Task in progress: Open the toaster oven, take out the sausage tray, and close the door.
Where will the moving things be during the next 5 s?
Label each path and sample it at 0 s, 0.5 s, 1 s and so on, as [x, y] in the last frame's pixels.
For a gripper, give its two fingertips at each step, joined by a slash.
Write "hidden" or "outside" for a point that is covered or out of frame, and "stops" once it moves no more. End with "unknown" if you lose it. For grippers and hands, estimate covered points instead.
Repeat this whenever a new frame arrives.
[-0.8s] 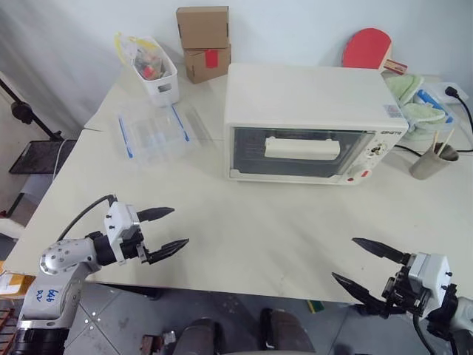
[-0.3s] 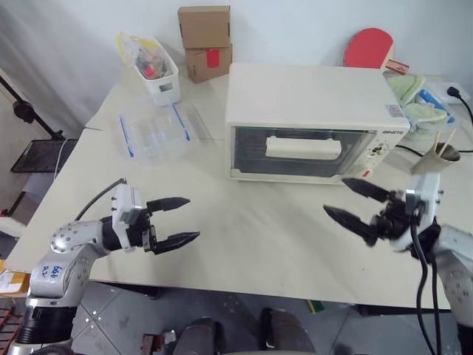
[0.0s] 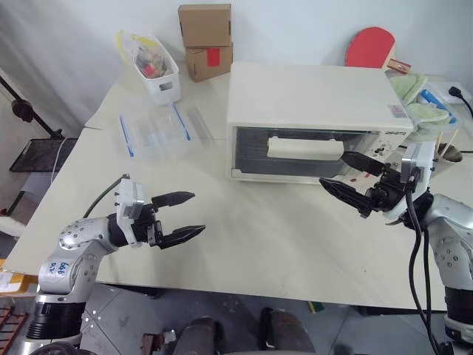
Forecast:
white toaster oven: [315, 122] [317, 122] [319, 123] [327, 124] [318, 123] [315, 123] [314, 123] [314, 122] [317, 119] stops
glass oven door with white handle: [299, 155] [301, 170] [303, 183] [306, 197] [295, 204] [290, 207] [289, 207] [287, 207] [286, 203] [284, 199] [283, 198]
metal baking tray: hidden hidden [293, 143] [300, 145] [293, 144] [290, 143] [289, 143] [288, 142] [290, 139] [288, 146] [286, 163]
red sausage: hidden hidden [293, 145] [300, 146] [292, 145] [289, 145] [288, 144] [288, 143] [290, 140] [290, 150] [290, 170]
left gripper: [195, 195]/[206, 226] [213, 172]/[219, 189] [232, 153]/[233, 157] [255, 173]/[256, 176] [255, 198]/[257, 206] [237, 199]/[248, 222] [226, 186]/[243, 212] [226, 169]/[245, 195] [242, 148]/[259, 175] [244, 138]/[261, 164] [235, 150]/[245, 168]
right gripper: [339, 155]/[319, 179] [331, 176]/[314, 210] [324, 195]/[310, 237] [348, 218]/[329, 252] [352, 194]/[327, 227] [320, 152]/[297, 188] [303, 147]/[293, 165] [294, 146]/[292, 151] [294, 145]/[293, 149] [292, 157]/[291, 161] [289, 178]/[289, 182]

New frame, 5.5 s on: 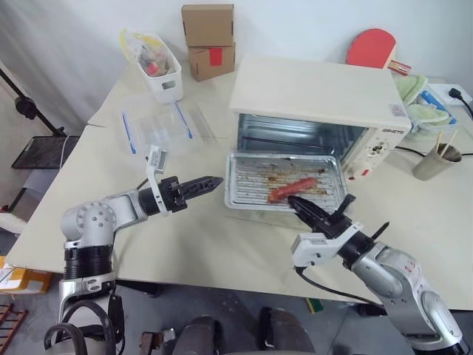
white toaster oven: [316, 119] [317, 119] [315, 118] [311, 119] [308, 119] [315, 121] [315, 121] [321, 121] [325, 122] [334, 124] [332, 124]
glass oven door with white handle: [283, 200] [284, 200] [283, 200] [281, 201] [280, 201] [285, 202] [289, 190] [303, 157] [308, 149] [317, 151] [315, 151]
metal baking tray: [285, 183] [263, 184] [255, 187] [221, 203] [171, 213] [141, 214] [147, 207] [166, 206] [225, 218] [280, 228] [285, 228]
red sausage: [293, 189] [270, 188] [263, 192] [229, 196] [180, 197] [148, 198] [155, 190] [174, 188] [233, 204] [308, 240] [323, 245]
left gripper: [223, 179]/[220, 183] [224, 171]/[220, 177] [224, 177]/[221, 182] [195, 196]/[192, 201] [148, 214]/[147, 218] [120, 223]/[120, 228] [125, 215]/[125, 220] [143, 210]/[144, 215] [199, 212]/[196, 216] [256, 212]/[252, 214] [271, 209]/[262, 213]
right gripper: [288, 197]/[289, 201] [268, 196]/[269, 200] [261, 199]/[262, 203] [290, 196]/[281, 221] [341, 197]/[335, 213] [338, 219]/[338, 222] [326, 211]/[325, 214] [342, 179]/[340, 182] [370, 214]/[357, 247] [397, 251]/[378, 291] [389, 248]/[367, 286]

